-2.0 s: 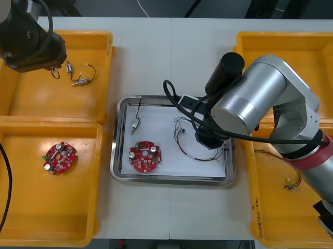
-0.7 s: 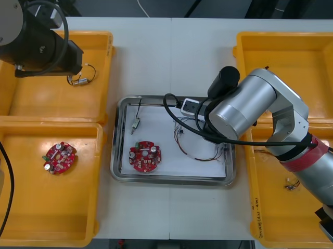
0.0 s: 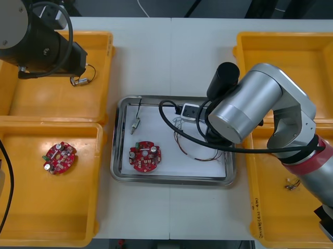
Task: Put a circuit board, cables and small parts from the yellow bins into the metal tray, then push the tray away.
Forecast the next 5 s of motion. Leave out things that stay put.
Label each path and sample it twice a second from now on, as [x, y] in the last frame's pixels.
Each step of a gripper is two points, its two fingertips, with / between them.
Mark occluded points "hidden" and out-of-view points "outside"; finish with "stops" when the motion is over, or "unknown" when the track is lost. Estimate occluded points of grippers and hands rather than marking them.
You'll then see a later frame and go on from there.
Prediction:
small silver motor with curled wire: [73, 75] [86, 81] [117, 94] [142, 107] hidden hidden [148, 126] stops
robot's left gripper: [78, 73]/[72, 73] [90, 79]/[85, 79] [121, 95]/[116, 94] [145, 109]/[140, 107] [151, 120]/[147, 119] [153, 124]/[148, 123] [158, 128]/[143, 124] [160, 126]/[144, 123] [133, 108]/[115, 107] [83, 90]/[64, 92] [43, 111]/[23, 114]
robot's right gripper: [213, 138]/[218, 122] [222, 122]/[229, 105] [260, 117]/[271, 101] [312, 122]/[329, 110] [326, 138]/outside [331, 149]/outside [329, 153]/outside [327, 155]/outside [327, 156]/outside [325, 156]/outside [300, 149]/[318, 144]

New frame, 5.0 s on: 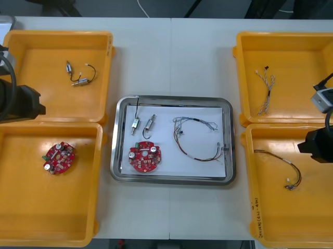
robot's left gripper: [43, 111]/[23, 114] [32, 131]/[11, 135] [26, 140]/[5, 138] stops
robot's right gripper: [300, 149]/[318, 144] [268, 147]/[283, 138] [231, 156]/[242, 140] [207, 166]/[215, 148] [193, 175]/[197, 156] [183, 178]/[184, 159] [179, 191]/[180, 173] [173, 191]/[175, 174] [174, 191]/[175, 173] [174, 184]/[174, 178] [177, 180]/[178, 174]

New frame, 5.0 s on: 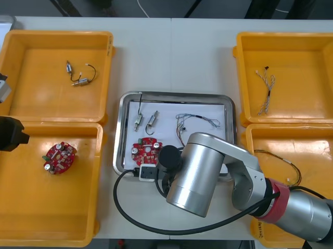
metal tray: [175, 136] [176, 128] [176, 120] [178, 110] [179, 101] [179, 93] [179, 86] [177, 80] [174, 71] [175, 63] [177, 57]
round red circuit board: [147, 153] [148, 145] [149, 137] [151, 128] [152, 117] [152, 109] [153, 101] [151, 96] [149, 88] [150, 80] [152, 74]
small silver motor with curled wire: [152, 121] [152, 115] [151, 108] [153, 99] [155, 90] [157, 82] [159, 75] [157, 70] hidden hidden hidden
small silver motor with straight wire: [138, 117] [138, 110] [138, 104] [141, 96] [142, 86] [144, 79] [145, 71] [143, 66] [140, 60] [139, 53] [141, 47]
black and white twisted cable: [197, 120] [196, 112] [196, 105] [197, 96] hidden hidden hidden hidden hidden hidden hidden
red and black cable: [199, 144] [199, 135] [199, 127] [201, 117] [201, 108] [201, 100] [201, 94] [199, 88] [195, 78] [195, 69] [198, 63]
robot's right gripper: [177, 180]/[178, 174] [179, 169]/[179, 163] [180, 162]/[180, 157] [182, 151]/[182, 146] [182, 141]/[182, 136] [183, 130]/[184, 126] [183, 123]/[184, 119] [180, 118]/[180, 114] [179, 107]/[179, 103] [180, 97]/[180, 93] [180, 91]/[180, 87]

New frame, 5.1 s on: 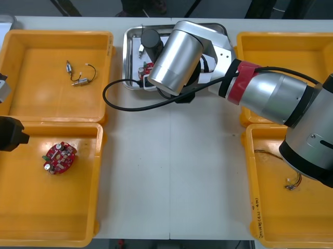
robot's right gripper: [182, 90]/[182, 86] [184, 88]/[184, 84] [183, 93]/[183, 78] [189, 88]/[190, 71] [197, 76]/[202, 57] [231, 62]/[245, 47] [279, 85]/[297, 78] [326, 120]/outside outside outside outside

